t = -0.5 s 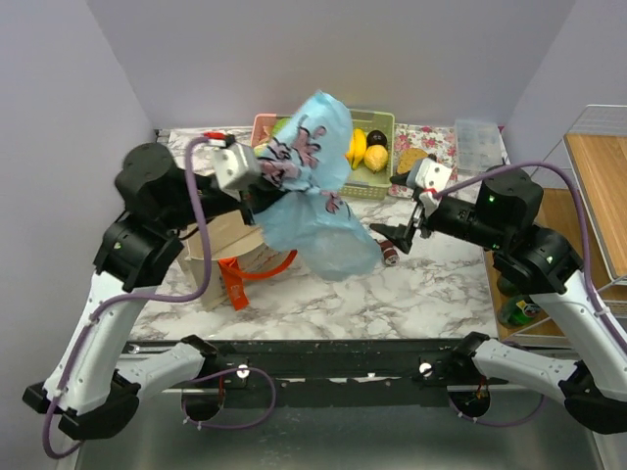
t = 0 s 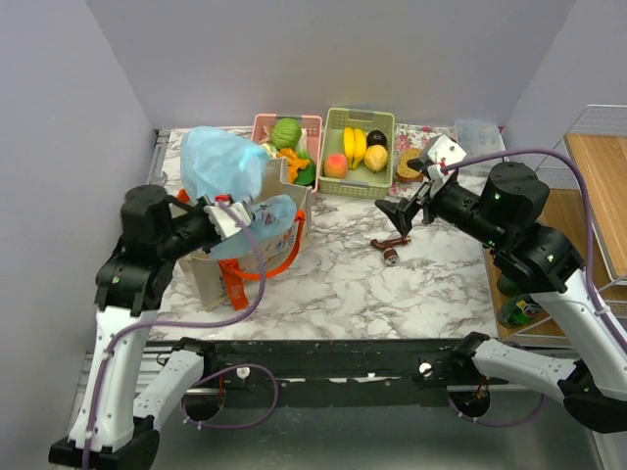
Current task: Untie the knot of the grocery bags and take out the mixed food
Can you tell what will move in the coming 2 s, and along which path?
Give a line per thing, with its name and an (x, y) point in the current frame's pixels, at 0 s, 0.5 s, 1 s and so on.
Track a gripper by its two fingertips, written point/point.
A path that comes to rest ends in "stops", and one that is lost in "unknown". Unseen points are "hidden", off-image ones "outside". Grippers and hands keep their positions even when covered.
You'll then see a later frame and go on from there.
light blue plastic grocery bag: (235, 193) (236, 202) (237, 211) (237, 221) (239, 232)
robot's left gripper: (238, 210)/(239, 211) (247, 238)/(247, 238) (231, 249)/(245, 275) (224, 191)/(244, 226) (220, 212)/(232, 230)
robot's right gripper: (375, 200)/(405, 162) (375, 206)/(404, 169) (376, 208)/(404, 170) (370, 213)/(395, 174) (370, 216)/(394, 178)

